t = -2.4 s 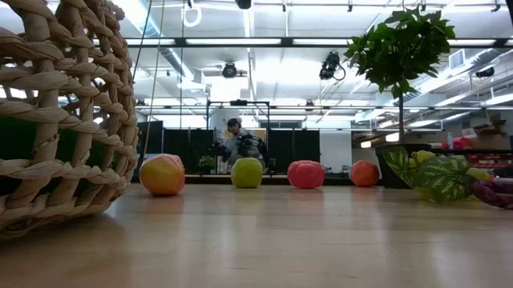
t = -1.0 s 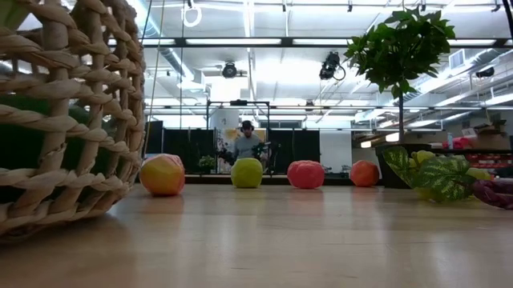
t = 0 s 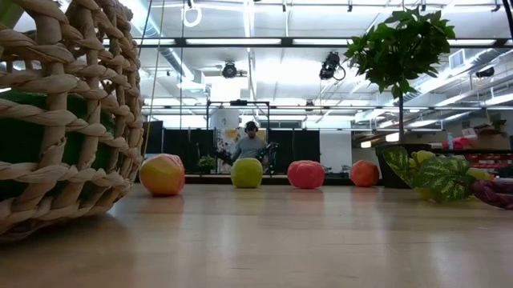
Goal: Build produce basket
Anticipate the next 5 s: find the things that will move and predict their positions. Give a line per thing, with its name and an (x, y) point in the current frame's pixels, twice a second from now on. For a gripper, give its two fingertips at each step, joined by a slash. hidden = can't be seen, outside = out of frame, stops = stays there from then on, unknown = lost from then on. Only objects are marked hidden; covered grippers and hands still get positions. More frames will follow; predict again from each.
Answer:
left gripper: outside outside outside outside outside (176, 64)/(203, 47) (168, 93)/(201, 85) (154, 125)/(191, 128) (152, 130)/(194, 137) (139, 155)/(186, 163) (148, 164)/(199, 170)

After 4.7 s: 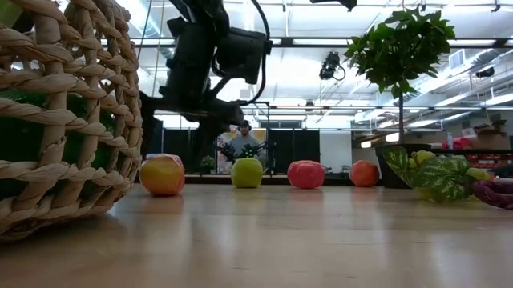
red and yellow mango: (162, 174) (173, 174) (183, 174) (192, 163) (212, 117) (244, 47) hidden hidden hidden hidden hidden
left gripper: (141, 162)/(192, 169) (153, 165)/(204, 171) (166, 168)/(215, 173) (181, 158)/(222, 163) (205, 110)/(239, 112) (232, 40)/(265, 33) outside outside outside outside outside

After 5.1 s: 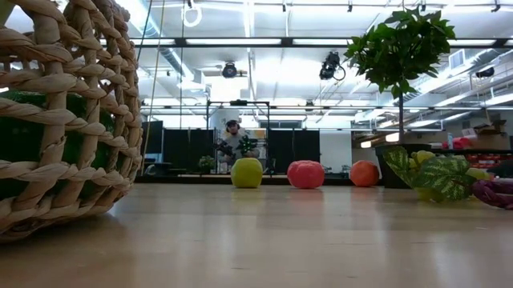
right gripper: outside outside outside outside outside outside (407, 53)/(427, 74) (417, 107)/(439, 123) (426, 162)/(450, 173) outside outside

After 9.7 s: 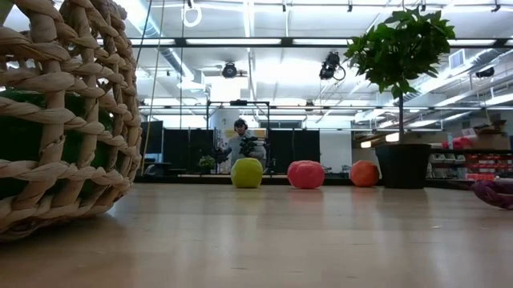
green apple: (247, 173) (247, 173) (247, 173) (247, 173) (247, 173) (247, 173) (247, 173) (247, 173) (248, 171) (246, 134) (236, 48)
left gripper: outside outside outside (217, 57)/(234, 47) (226, 97)/(244, 93) (228, 120)/(246, 116) (229, 142)/(250, 138) (232, 160)/(257, 157) (235, 168)/(262, 165) (232, 131)/(260, 126) (222, 46)/(248, 34)
right gripper: outside outside outside (351, 64)/(356, 91) (341, 88)/(356, 107) (320, 105)/(339, 120) (302, 117)/(323, 129) (296, 108)/(314, 126) (297, 108)/(315, 127) (296, 102)/(317, 124) (290, 84)/(317, 114)

